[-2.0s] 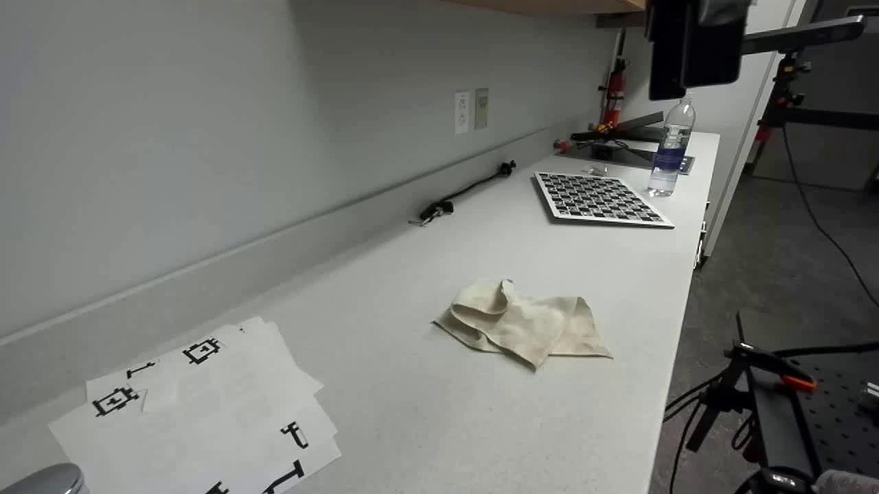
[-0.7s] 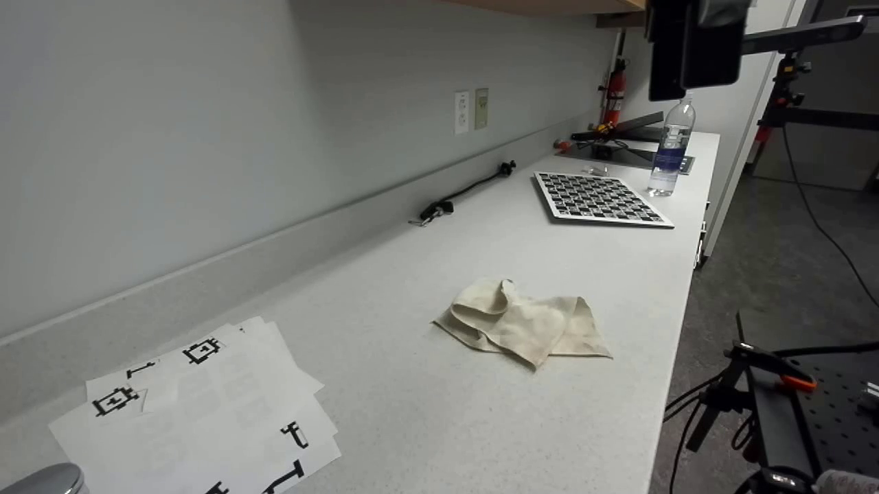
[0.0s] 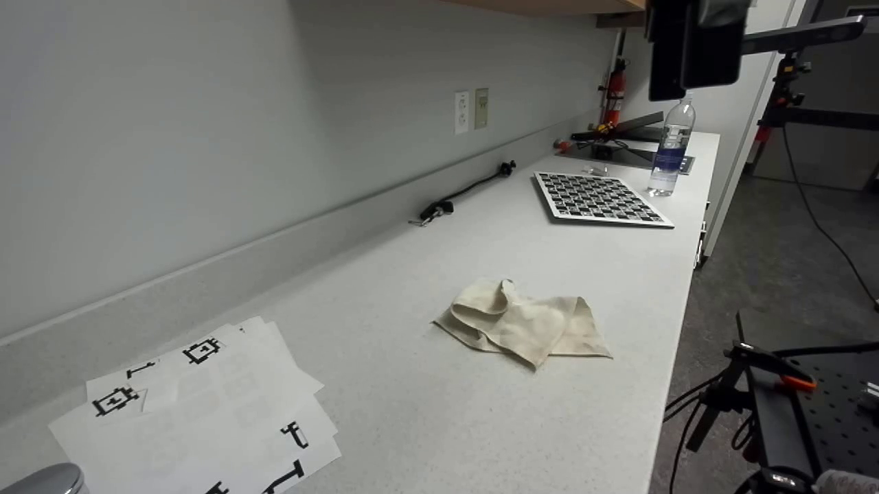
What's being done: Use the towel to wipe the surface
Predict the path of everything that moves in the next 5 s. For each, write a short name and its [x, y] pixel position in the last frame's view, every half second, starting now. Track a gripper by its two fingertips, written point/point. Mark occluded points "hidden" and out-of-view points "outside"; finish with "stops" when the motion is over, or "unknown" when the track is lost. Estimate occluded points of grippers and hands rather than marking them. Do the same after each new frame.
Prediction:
gripper: [670, 99]/[705, 86] [665, 102]/[696, 98] [671, 136]/[691, 150] [646, 172]/[642, 195] [644, 183]/[635, 207] [640, 196]/[629, 220] [601, 225]/[582, 245] [581, 244]/[558, 265] [583, 240]/[560, 263] [553, 265]/[531, 288] [530, 286]/[509, 307]

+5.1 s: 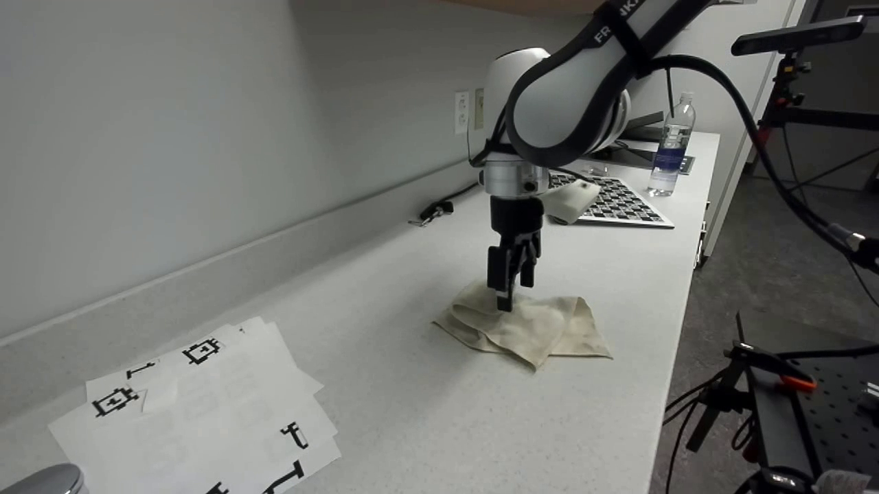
beige towel: [522, 325] [522, 325] [520, 320] [512, 311] [497, 310] [464, 332] [432, 350] [415, 339] [416, 296] [420, 285] [412, 312]
gripper: [527, 286]/[506, 308] [518, 294]/[496, 316] [512, 302]/[494, 319] [501, 305]/[496, 310] [485, 303]/[483, 305] [459, 324]/[457, 327] [415, 358]/[414, 362] [399, 344]/[398, 348] [407, 287]/[406, 290] [411, 288]/[410, 292] [402, 313]/[401, 316]

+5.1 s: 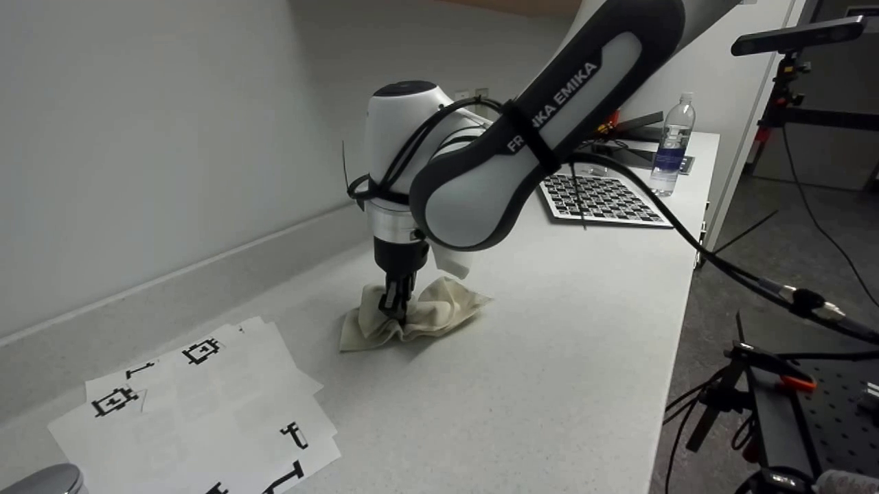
beige towel: [411, 316] [409, 365] [423, 350] [437, 302] [434, 298] [434, 323] [438, 355] [441, 375] [440, 342] [440, 309] [467, 307]
gripper: [401, 319]/[400, 323] [402, 372]/[401, 377] [410, 354]/[409, 358] [429, 292]/[427, 295] [426, 300]/[425, 303] [417, 335]/[416, 338] [427, 385]/[426, 390] [429, 379]/[428, 383] [428, 310]/[427, 313] [421, 284]/[420, 287] [451, 307]/[449, 310]

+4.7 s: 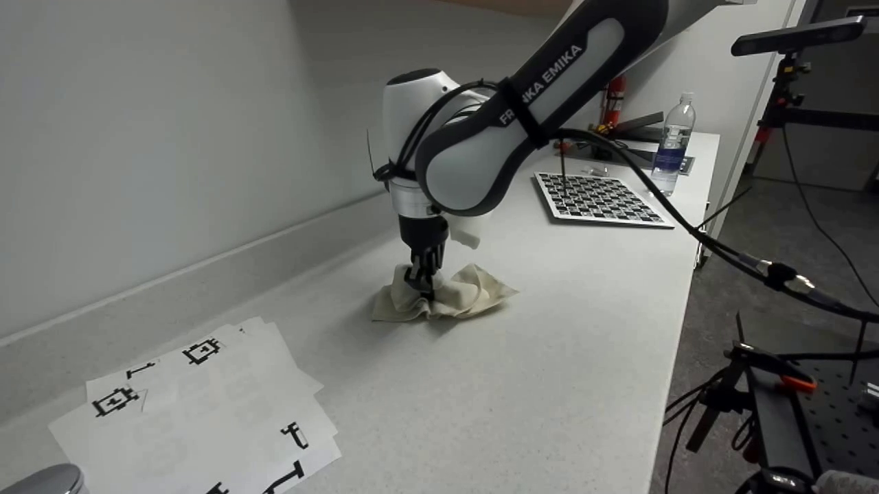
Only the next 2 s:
beige towel: [439, 294] [491, 318] [543, 343] [558, 355] [569, 365]
gripper: [431, 294]/[429, 297] [474, 319]/[473, 322] [528, 343]/[527, 347] [562, 345]/[558, 370] [567, 321]/[563, 365]

